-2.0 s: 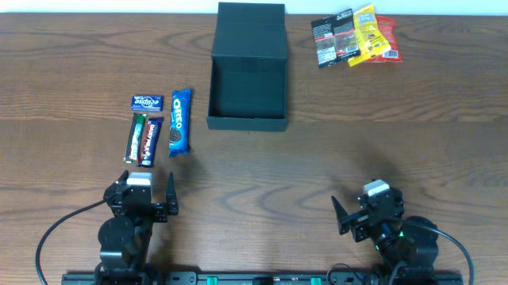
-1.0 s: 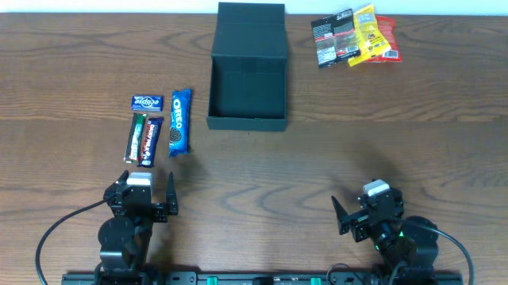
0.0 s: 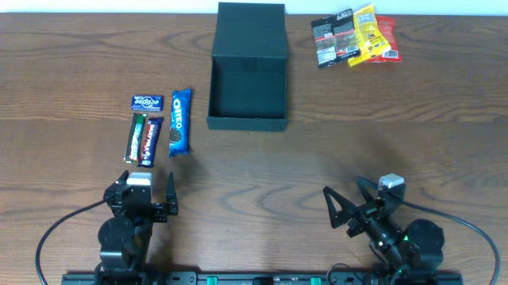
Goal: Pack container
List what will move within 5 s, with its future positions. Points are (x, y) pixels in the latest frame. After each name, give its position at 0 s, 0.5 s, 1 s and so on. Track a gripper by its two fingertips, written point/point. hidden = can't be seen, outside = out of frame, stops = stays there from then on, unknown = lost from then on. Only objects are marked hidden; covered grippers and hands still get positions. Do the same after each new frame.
dark green box with lid: (248, 68) (248, 68) (248, 68) (248, 68) (247, 69) (243, 91) (257, 93) (264, 101) (264, 111) (261, 115) (258, 116)
robot's right gripper: (327, 189)/(356, 179) (329, 166)/(356, 163) (293, 96)/(324, 92) (263, 86)/(295, 81) (276, 90)/(284, 89) (287, 100)/(287, 100) (298, 119)/(298, 119) (308, 129)/(308, 129) (306, 137)/(306, 137) (302, 142)/(302, 142) (294, 145)/(299, 145)

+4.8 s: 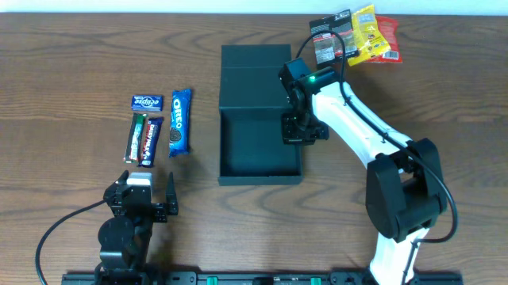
robot's right gripper: (298, 144)/(298, 144) (278, 146)/(315, 145) (285, 69)/(325, 65) (315, 34)/(359, 23) (348, 28)/(390, 22) (338, 25)/(368, 21) (325, 38)/(349, 35) (333, 36)/(355, 34) (340, 41)/(360, 41) (339, 45)/(353, 46) (343, 47)/(343, 47)

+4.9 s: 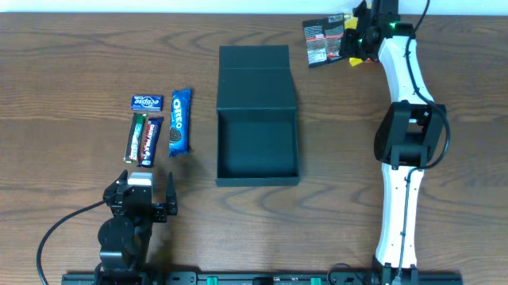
black snack packet: (326, 40) (338, 33) (312, 59) (280, 91) (259, 124) (253, 150) (252, 157) stops
robot's right gripper: (344, 47)/(344, 47) (345, 30)/(345, 30) (319, 23)/(319, 23) (285, 84)/(285, 84) (272, 119)/(272, 119) (263, 142)/(263, 142) (263, 153)/(263, 153) (258, 148)/(268, 124) (259, 138)/(259, 138) (268, 133)/(268, 133) (269, 138)/(269, 138)

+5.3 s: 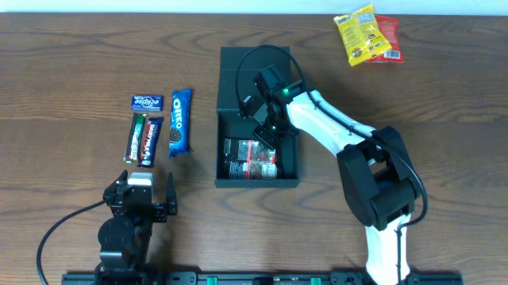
yellow snack packet: (362, 35) (362, 35) (362, 35) (362, 35) (362, 35) (356, 34) (351, 53) (346, 46) (294, 82) (257, 118) (257, 134)
red snack packet: (380, 39) (380, 39) (380, 39) (380, 39) (380, 39) (377, 41) (381, 48) stops
robot's right gripper: (265, 139)/(265, 139) (243, 91)/(261, 70) (331, 34)/(365, 28) (366, 28)/(389, 40) (370, 21)/(393, 32) (367, 33)/(377, 38) (362, 64)/(362, 64) (350, 39)/(350, 39) (307, 72)/(307, 72) (267, 110)/(267, 110) (266, 125)/(266, 125)

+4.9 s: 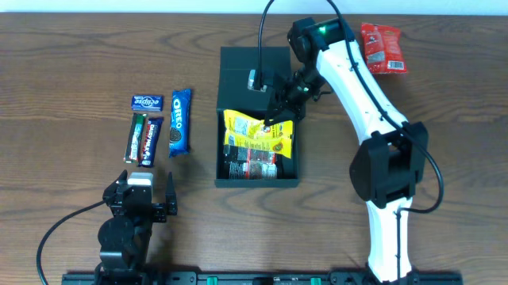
yellow snack packet: (258, 134) (252, 136) (253, 135) (251, 112) (250, 110) (248, 108) (229, 125) (226, 138) (227, 151) (244, 153) (246, 152)
robot's right gripper: (266, 124)/(266, 124) (259, 125)/(259, 125) (259, 122)/(259, 122) (254, 99)/(254, 99) (251, 78)/(251, 78) (264, 68)/(264, 68) (235, 90)/(235, 90) (232, 109)/(232, 109) (233, 126)/(233, 126) (229, 118)/(269, 127) (266, 140)/(266, 140)

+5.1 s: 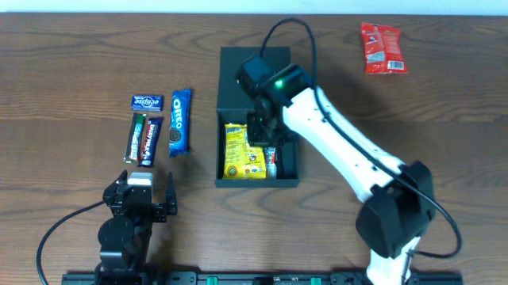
red snack packet: (383, 49) (383, 49) (383, 49) (383, 49) (383, 49) (383, 49) (383, 49) (382, 49) (380, 49) (371, 29) (344, 44)
robot's right gripper: (268, 148)/(268, 148) (265, 161)/(265, 161) (262, 163)/(262, 163) (312, 60)/(354, 61) (373, 29)/(418, 35) (378, 40)/(413, 45) (366, 45)/(398, 48) (377, 46)/(385, 47) (382, 47)/(382, 47) (376, 9)/(376, 9) (320, 69)/(320, 69)

